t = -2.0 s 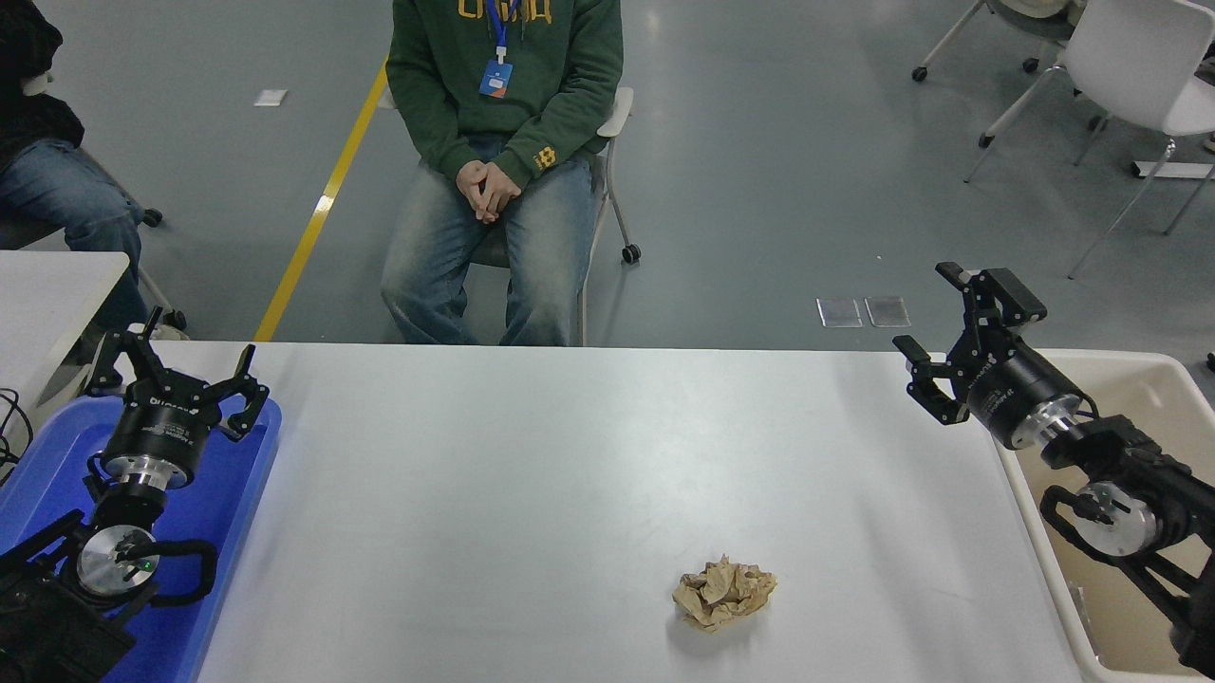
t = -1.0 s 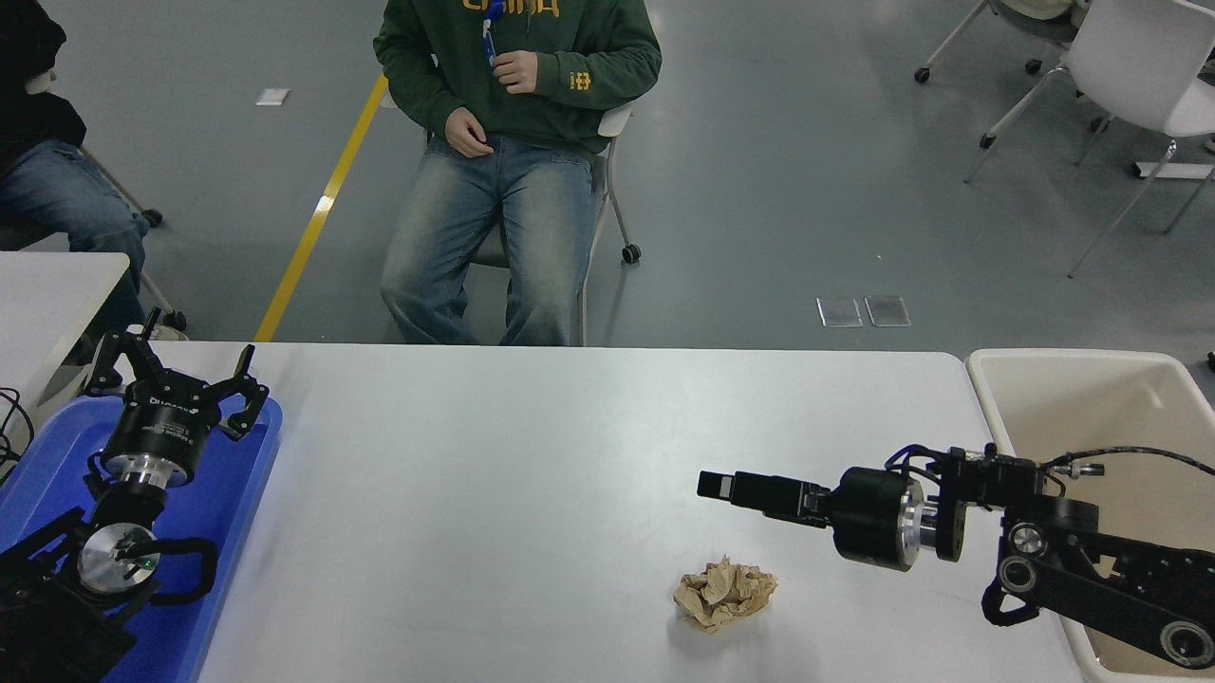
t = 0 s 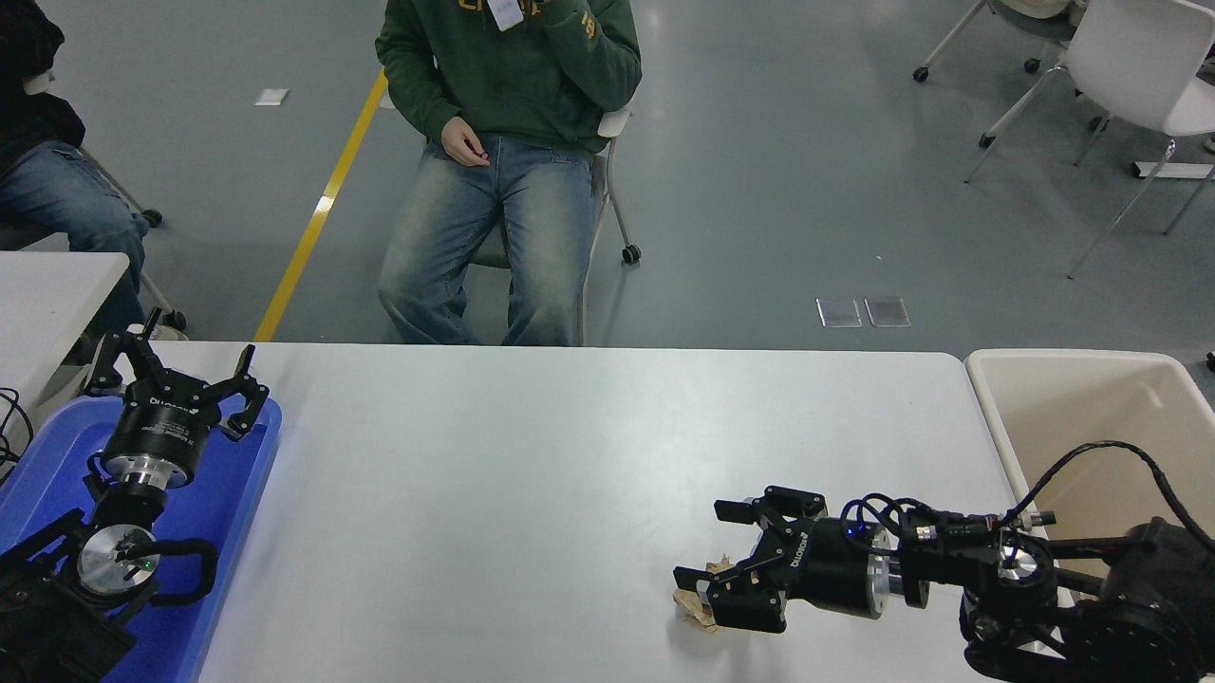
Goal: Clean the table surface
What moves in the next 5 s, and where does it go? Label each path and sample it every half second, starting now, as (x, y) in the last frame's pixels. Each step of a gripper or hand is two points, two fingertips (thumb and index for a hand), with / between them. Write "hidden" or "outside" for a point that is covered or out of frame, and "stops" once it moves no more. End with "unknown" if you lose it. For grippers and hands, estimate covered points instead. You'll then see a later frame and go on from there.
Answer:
crumpled brown paper ball: (725, 594) (725, 594) (725, 594) (725, 597) (728, 610) (713, 601) (694, 559) (712, 464) (788, 361) (888, 302) (1005, 317)
right hand: (530, 2)/(518, 4) (498, 30)/(488, 43) (542, 4)/(532, 8) (528, 0)/(520, 2) (474, 6)/(463, 13) (462, 4)/(448, 12) (461, 2)/(446, 9) outside (480, 8)/(467, 15) (477, 8)/(465, 15) (478, 1)/(465, 5)
robot's right gripper: (673, 581)/(708, 518) (662, 591)/(696, 527) (686, 614)/(720, 549) (696, 631)/(724, 568) (695, 634)/(709, 600) (713, 626)/(713, 626) (679, 581)/(679, 581) (694, 472)/(694, 472) (773, 341)/(773, 341) (882, 283)/(882, 283) (1014, 301)/(1014, 301)

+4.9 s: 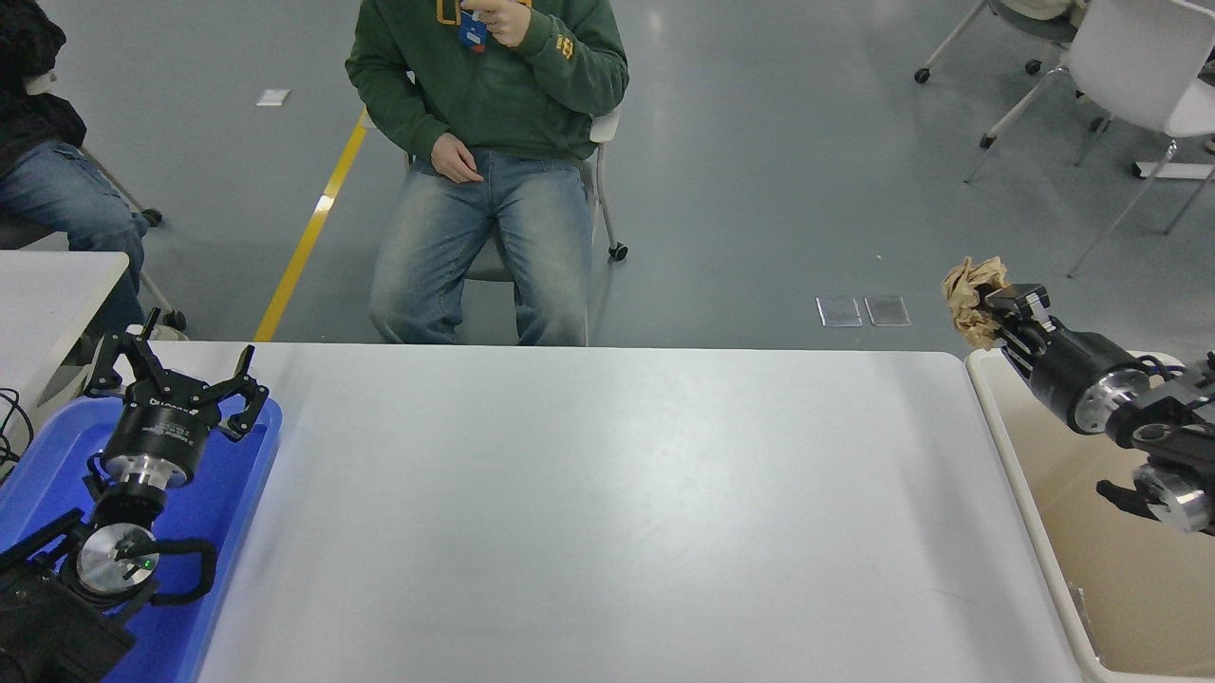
crumpled brown paper ball: (978, 302) (1074, 356) (1104, 423) (1148, 491) (1179, 514) hidden hidden hidden hidden hidden hidden
right hand: (477, 2)/(463, 6) (480, 0)/(471, 4) (490, 0)/(480, 4) (492, 1)/(482, 4) (499, 0)/(489, 2) (496, 0)/(485, 2) (481, 1)/(469, 3) (469, 2)/(456, 6) (477, 2)/(464, 5) (486, 2)/(473, 4) (492, 0)/(482, 4)
robot's right gripper: (978, 291)/(978, 291) (1078, 345)/(1078, 345) (1114, 416)/(1114, 416) (1147, 490)/(1147, 490) (1200, 507)/(1200, 507) (1210, 465)/outside (1213, 460)/outside (1202, 444)/(1203, 520) (1112, 393)/(1059, 450) (1075, 315)/(999, 362) (1007, 292)/(932, 341)

